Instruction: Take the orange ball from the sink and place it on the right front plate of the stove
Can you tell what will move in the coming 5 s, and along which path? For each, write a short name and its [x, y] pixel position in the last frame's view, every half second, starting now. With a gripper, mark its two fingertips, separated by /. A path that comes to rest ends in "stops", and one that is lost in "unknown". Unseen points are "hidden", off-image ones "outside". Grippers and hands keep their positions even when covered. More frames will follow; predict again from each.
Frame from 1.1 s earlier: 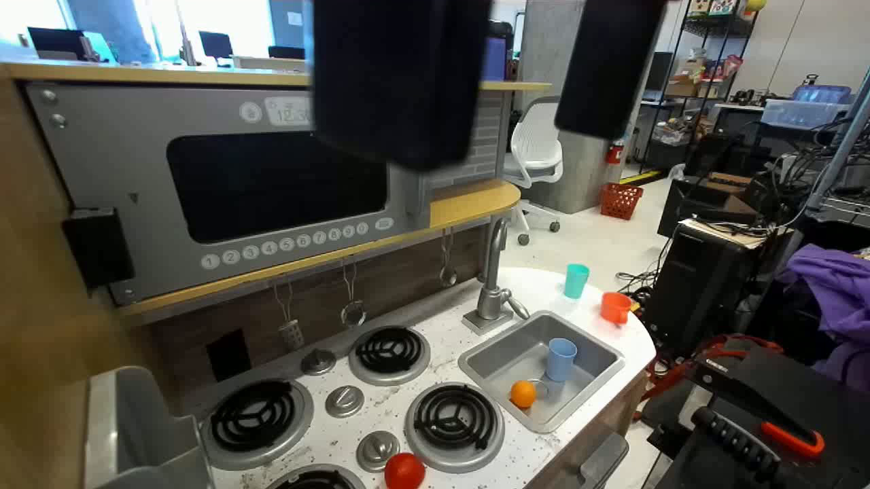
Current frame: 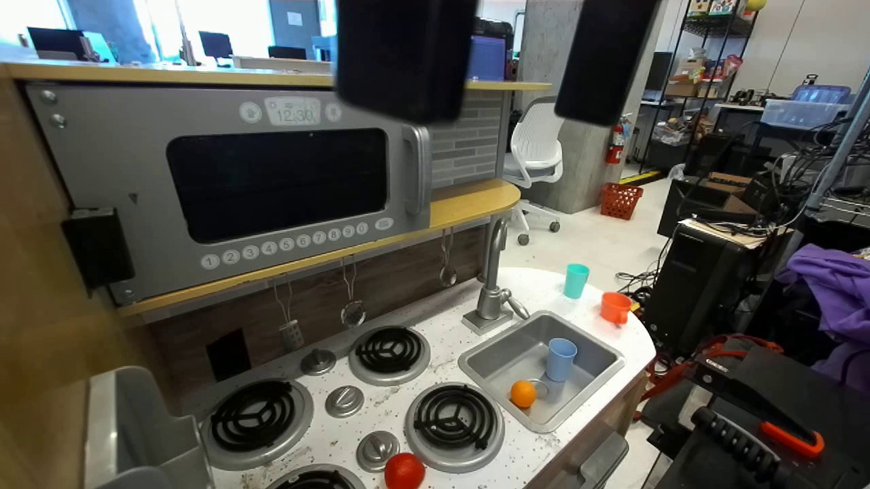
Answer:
gripper: [583, 122]/[406, 113] [577, 67]/[468, 27] [596, 120]/[517, 106] [600, 173]/[537, 171] [592, 229]/[538, 237] [598, 280]/[549, 294] [586, 305]/[542, 323] [572, 334]/[532, 355] [554, 358]/[517, 383] [547, 373]/[512, 401] [547, 368]/[513, 395]

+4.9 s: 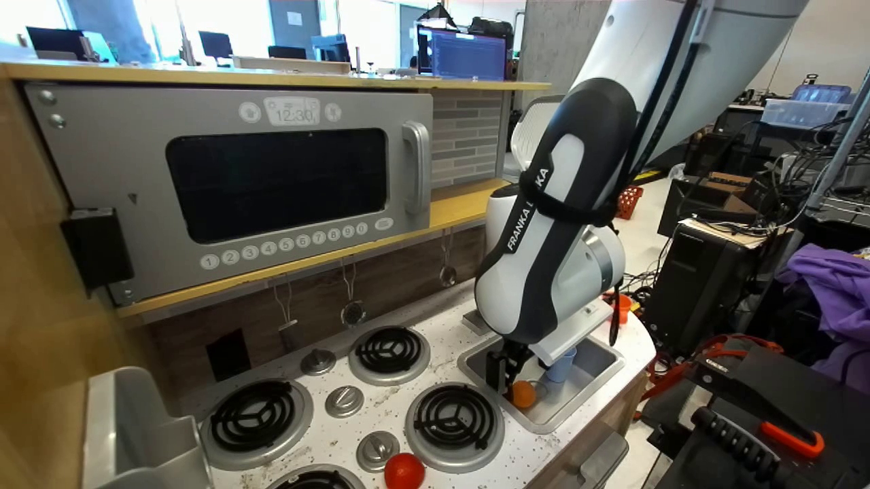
orange ball: [523, 394] [525, 391] [526, 389] [534, 385] [550, 380] [526, 371] [478, 367] [462, 376] [463, 391] [463, 398] [460, 404]
gripper: [546, 367]/[512, 395] [551, 375]/[517, 403] [541, 386]/[523, 401] [540, 384]/[524, 398] [565, 380]/[548, 394] [546, 375]/[527, 391] [480, 362]/[459, 380] [483, 376]/[463, 395] [487, 392]/[469, 412] [477, 396]/[459, 418] [489, 384]/[459, 421]

